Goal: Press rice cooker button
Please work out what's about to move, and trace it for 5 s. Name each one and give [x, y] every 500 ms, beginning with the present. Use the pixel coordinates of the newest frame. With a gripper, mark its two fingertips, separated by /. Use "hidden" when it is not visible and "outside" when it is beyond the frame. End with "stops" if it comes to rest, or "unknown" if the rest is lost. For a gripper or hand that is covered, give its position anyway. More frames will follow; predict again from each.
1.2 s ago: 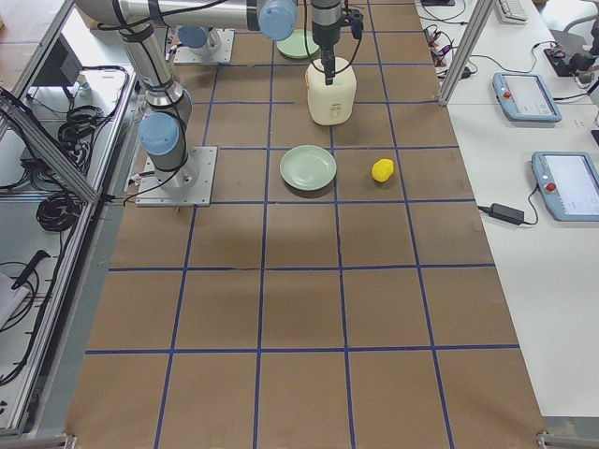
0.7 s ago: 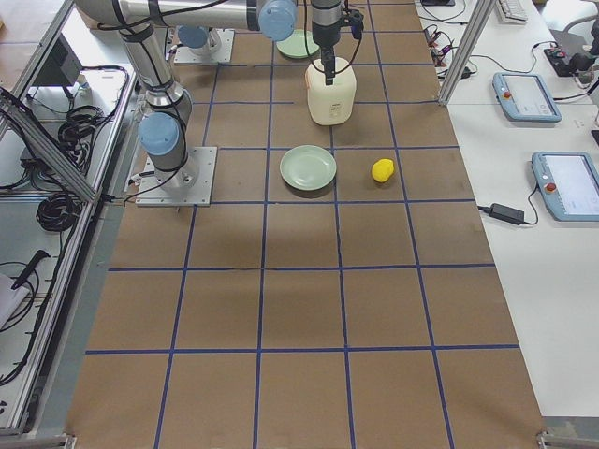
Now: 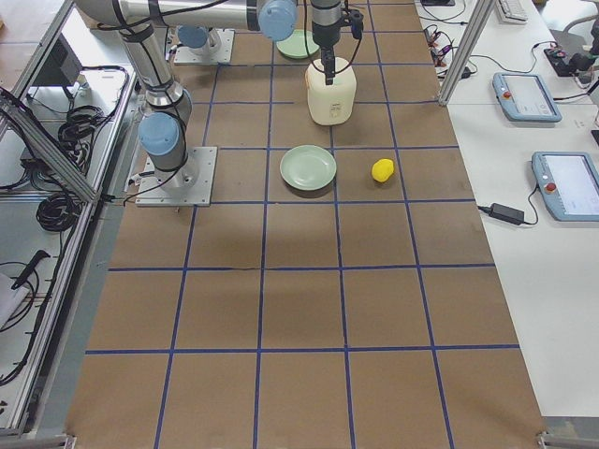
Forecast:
black gripper: [329, 85]/[329, 83] [331, 79]/[331, 78] [333, 74]/[333, 72] [335, 69]/[336, 67] [340, 70]/[342, 68] [343, 73]/[345, 71] [345, 78]/[347, 76] [344, 80]/[346, 78] [343, 81]/[345, 79] stops

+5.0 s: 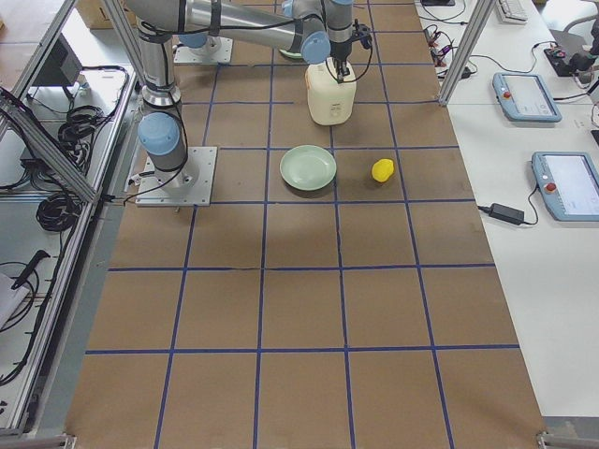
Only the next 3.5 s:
black gripper: [340, 83]/[342, 81] [342, 79]/[344, 77] [344, 74]/[346, 72] [348, 72]/[349, 70] [356, 78]/[356, 76] [355, 89]/[356, 87] [351, 85]/[351, 83] [349, 82]/[349, 80]

